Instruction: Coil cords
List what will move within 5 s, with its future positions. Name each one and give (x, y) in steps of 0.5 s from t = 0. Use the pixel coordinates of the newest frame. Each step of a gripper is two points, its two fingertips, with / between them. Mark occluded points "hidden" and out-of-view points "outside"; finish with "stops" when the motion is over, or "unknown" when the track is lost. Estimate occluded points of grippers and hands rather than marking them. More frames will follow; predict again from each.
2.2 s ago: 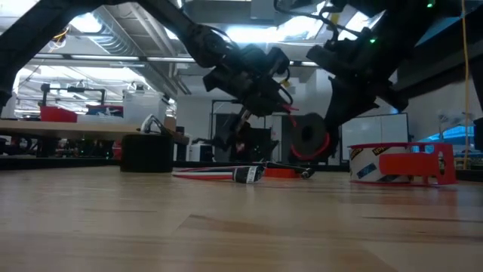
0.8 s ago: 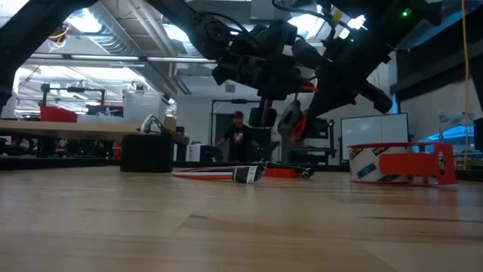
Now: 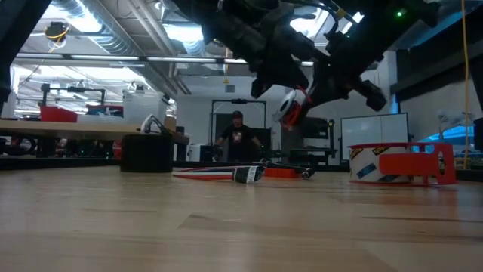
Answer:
spool of red cord: (289, 111) (286, 107) (285, 105) (285, 103) (285, 100) (284, 93) (284, 85) (290, 72) (293, 64) (297, 49) (307, 33)
robot's left gripper: (306, 85)/(306, 85) (308, 86)/(308, 86) (309, 83)/(309, 83) (304, 77)/(304, 77) (302, 64)/(302, 64) (308, 57)/(308, 57) (310, 56)/(310, 56) (306, 54)/(306, 54) (308, 51)/(308, 51) (310, 46)/(310, 46) (298, 64)/(298, 64)
robot's right gripper: (305, 107)/(305, 107) (298, 104)/(298, 104) (298, 104)/(298, 104) (300, 100)/(300, 100) (300, 99)/(300, 99) (300, 89)/(300, 89) (298, 82)/(298, 82) (302, 70)/(302, 70) (306, 60)/(306, 60) (312, 46)/(312, 46) (321, 23)/(321, 23)

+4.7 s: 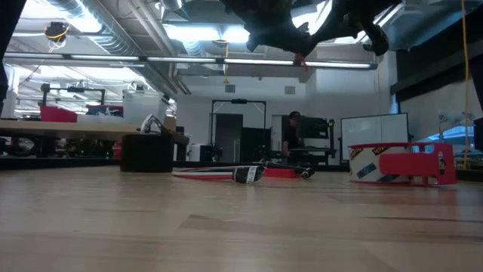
spool of red cord: (298, 43) (312, 26) (328, 46) (330, 50) (331, 55) (331, 62) (332, 67) (333, 66) (340, 64) (347, 61) (352, 59)
robot's left gripper: (307, 49)/(307, 49) (297, 75)/(297, 75) (294, 83)/(294, 83) (292, 91)/(292, 91) (289, 98)/(289, 98) (285, 98)/(285, 98) (283, 102)/(285, 97) (285, 99)/(286, 98) (287, 95)/(287, 94) (289, 90)/(290, 87) (256, 129)/(257, 119)
robot's right gripper: (314, 41)/(315, 41) (327, 18)/(327, 18) (346, 43)/(346, 43) (351, 48)/(351, 49) (350, 60)/(350, 60) (352, 79)/(352, 80) (353, 76)/(353, 76) (353, 75)/(353, 76) (366, 77)/(366, 77) stops

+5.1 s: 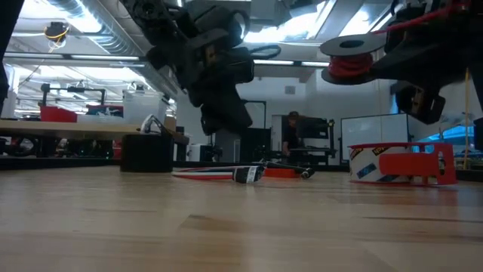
spool of red cord: (352, 59) (361, 59) (370, 59) (393, 55) (415, 47) (413, 48) (405, 51) (402, 54) (389, 58) (366, 87) (343, 115)
robot's left gripper: (248, 135)/(249, 126) (278, 105)/(277, 99) (305, 91)/(305, 82) (322, 77)/(318, 64) (356, 65)/(351, 51) (371, 60)/(365, 45) (372, 68)/(367, 53) (372, 66)/(371, 64) (361, 69)/(361, 69) (321, 94)/(321, 94) (289, 124)/(289, 124)
robot's right gripper: (372, 75)/(372, 76) (381, 80)/(381, 80) (390, 77)/(390, 77) (416, 76)/(416, 76) (445, 68)/(445, 69) (452, 68)/(452, 68) (424, 73)/(424, 74) (417, 76)/(417, 77) (415, 74)/(411, 83) (432, 91)/(430, 99) (407, 109)/(406, 115)

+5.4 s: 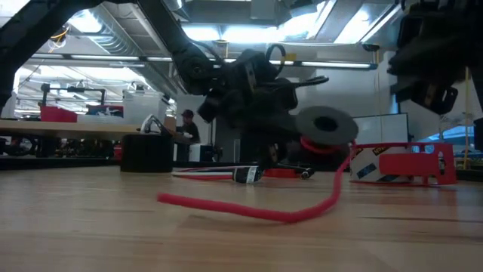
spool of red cord: (325, 138) (341, 101) (317, 90) (293, 79) (286, 62) (298, 44) (301, 40) (299, 43) (297, 46) (293, 52) (292, 53)
robot's left gripper: (302, 135)/(302, 135) (321, 102)/(321, 102) (287, 89)/(287, 89) (259, 65)/(259, 65) (268, 61)/(268, 61) (283, 34)/(283, 34) (283, 35)/(283, 35) (283, 34)/(283, 34) (281, 37)/(281, 37) (277, 45)/(277, 45) (277, 45)/(277, 45)
robot's right gripper: (391, 69)/(390, 76) (389, 60)/(389, 68) (385, 64)/(386, 71) (356, 61)/(357, 67) (333, 83)/(335, 86) (318, 95)/(321, 99) (319, 95)/(322, 99) (320, 93)/(323, 96) (327, 109)/(330, 111) (335, 113)/(337, 116) (333, 121)/(335, 125)

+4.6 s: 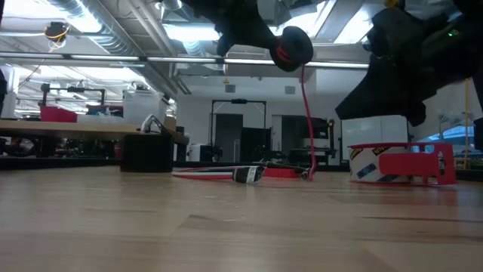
spool of red cord: (292, 53) (292, 53) (294, 50) (296, 46) (298, 44) (299, 42) (301, 39) stops
robot's left gripper: (277, 45)/(277, 45) (277, 45)/(277, 45) (277, 45)/(277, 45) (282, 36)/(282, 36) (282, 36)/(282, 36) (281, 37)/(281, 37) (284, 32)/(284, 32) stops
robot's right gripper: (336, 115)/(338, 118) (331, 125)/(334, 128) (323, 131)/(326, 133) (317, 131)/(320, 133) (311, 131)/(314, 134) (317, 141)/(321, 144) (316, 137)/(320, 140) (318, 140)/(321, 142) (322, 142)/(325, 144) (315, 134)/(318, 137) (316, 132)/(319, 134)

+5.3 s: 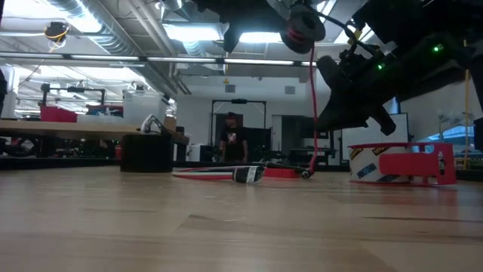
spool of red cord: (303, 35) (303, 32) (300, 37) (284, 60) (283, 64) (281, 79) (263, 73) (246, 71) (239, 70) (241, 68) (246, 63)
robot's left gripper: (285, 29)/(285, 29) (286, 26)/(286, 26) (286, 28)/(286, 28) (270, 54)/(270, 54) (271, 57)/(271, 57) (269, 70)/(269, 70) (252, 64)/(252, 64) (231, 58)/(231, 58) (229, 59)/(229, 59) (229, 59)/(229, 59) (236, 53)/(236, 53)
robot's right gripper: (314, 129)/(318, 131) (309, 125)/(309, 125) (308, 128)/(308, 128) (296, 113)/(296, 114) (280, 83)/(280, 83) (272, 69)/(272, 69) (274, 71)/(275, 75) (270, 61)/(271, 65) (271, 66)/(273, 70) (282, 77)/(283, 80) (284, 67)/(284, 71)

